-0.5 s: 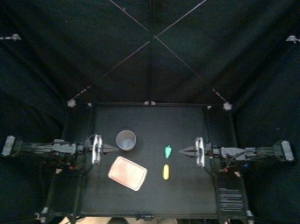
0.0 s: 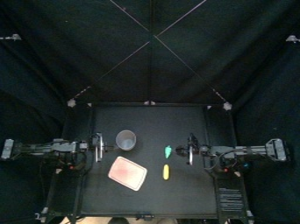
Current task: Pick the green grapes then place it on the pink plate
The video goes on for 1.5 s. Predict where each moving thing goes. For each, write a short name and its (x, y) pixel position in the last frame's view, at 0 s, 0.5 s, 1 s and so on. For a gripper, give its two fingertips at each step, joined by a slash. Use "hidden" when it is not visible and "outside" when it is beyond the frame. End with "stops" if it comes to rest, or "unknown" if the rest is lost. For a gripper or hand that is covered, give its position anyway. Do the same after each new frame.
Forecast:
left gripper: (118, 147)/(118, 149) (117, 144)/(117, 145) (117, 141)/(117, 142) (117, 141)/(117, 142)
right gripper: (176, 149)/(176, 152) (172, 150)/(169, 154) (173, 151)/(166, 151) (172, 151)/(165, 150)

